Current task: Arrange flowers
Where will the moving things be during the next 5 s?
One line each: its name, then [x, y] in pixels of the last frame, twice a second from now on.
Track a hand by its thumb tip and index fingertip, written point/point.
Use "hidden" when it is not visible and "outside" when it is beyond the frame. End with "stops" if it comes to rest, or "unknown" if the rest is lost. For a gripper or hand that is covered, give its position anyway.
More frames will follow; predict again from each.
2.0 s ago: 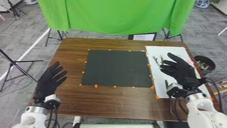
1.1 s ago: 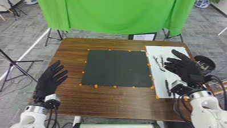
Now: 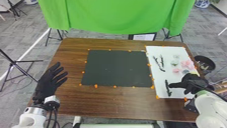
single-stem dark green sprig: [168, 88] [168, 88] [168, 88] [163, 88] [165, 88] [164, 76] [142, 81] [134, 85] [134, 86] [134, 86] hidden
left hand: [50, 70]/[59, 63] [51, 71]/[60, 63] [51, 70]/[60, 63] [51, 71]/[60, 63] [51, 71]/[60, 63] [51, 70]/[60, 63] [45, 71]/[54, 64] [43, 72]/[53, 65] [44, 73]/[53, 65] [46, 74]/[54, 66] [47, 74]/[56, 66]
right hand: [170, 86]/[182, 80] [165, 93]/[176, 87] [163, 95]/[171, 89] [162, 95]/[166, 90] [165, 94]/[167, 90] [164, 79]/[166, 77] [139, 68]/[142, 65] [124, 64]/[131, 58] [127, 76]/[136, 69] [130, 87]/[139, 81] [125, 92]/[134, 85]

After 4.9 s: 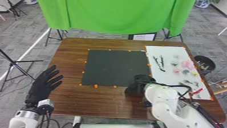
left hand: [46, 74]/[55, 66] [48, 74]/[56, 66] [48, 74]/[57, 66] [47, 74]/[56, 66] [46, 73]/[54, 66] [49, 71]/[57, 64] [50, 70]/[60, 63] [51, 70]/[60, 63] [50, 71]/[59, 64] stops
right hand: [125, 92]/[135, 85] [125, 91]/[129, 86] [124, 89]/[125, 84] [119, 85]/[120, 81] [104, 83]/[105, 78] [97, 82]/[97, 78] [96, 83]/[97, 78] [96, 83]/[96, 78] [93, 81]/[97, 75] [90, 81]/[95, 74] [89, 82]/[93, 76]

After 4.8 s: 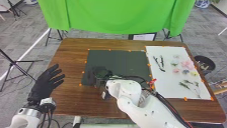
branched leafy green sprig: [191, 88] [191, 88] [191, 88] hidden hidden hidden [191, 88] [191, 88] [192, 88] [193, 88] [187, 71]
right hand: [88, 81]/[93, 75] [90, 83]/[93, 77] [95, 82]/[98, 77] [114, 72]/[120, 66] [133, 61]/[141, 54] [155, 56]/[165, 50] [189, 77]/[202, 70] [194, 89]/[206, 82] [193, 92]/[201, 87] [192, 93]/[196, 90] [185, 74]/[189, 71]

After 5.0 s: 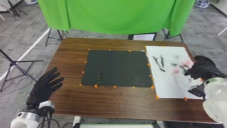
branched leafy green sprig: [187, 71] [147, 67] [121, 66] [116, 73] [114, 75] stops
right hand: [185, 74]/[189, 71] [146, 69]/[149, 66] [120, 69]/[123, 66] [116, 78]/[118, 74] [114, 81]/[116, 77] [112, 80]/[116, 75] [113, 71]/[122, 65] [124, 62]/[135, 56] [142, 62]/[150, 57] [153, 63]/[159, 59] [157, 65]/[160, 62]

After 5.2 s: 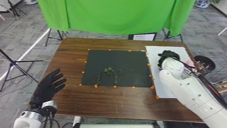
forked dark green sprig: [162, 63] [160, 62] [155, 52] [147, 62] [139, 73] [135, 77] [132, 77] stops
right hand: [159, 66]/[161, 63] [156, 64]/[158, 60] [150, 54]/[154, 52] [143, 65]/[146, 62] [136, 76]/[139, 73] [133, 81]/[135, 77] [132, 81]/[135, 77] [130, 78]/[137, 75] [140, 68]/[148, 63] [151, 68]/[157, 63] [162, 72]/[166, 67]

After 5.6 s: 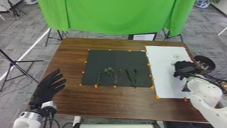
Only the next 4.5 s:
left hand: [50, 78]/[59, 70] [46, 73]/[56, 66] [43, 69]/[52, 62] [44, 67]/[53, 59] [46, 66]/[55, 58] [47, 66]/[56, 59] [47, 68]/[56, 61] [45, 70]/[55, 63] [44, 73]/[53, 65] [44, 73]/[53, 66]
right hand: [175, 75]/[176, 71] [148, 64]/[148, 59] [121, 53]/[119, 47] [85, 71]/[83, 67] [85, 74]/[82, 69] [87, 77]/[85, 70] [87, 74]/[84, 66] [99, 66]/[99, 56] [163, 57]/[166, 46] [188, 70]/[193, 60]

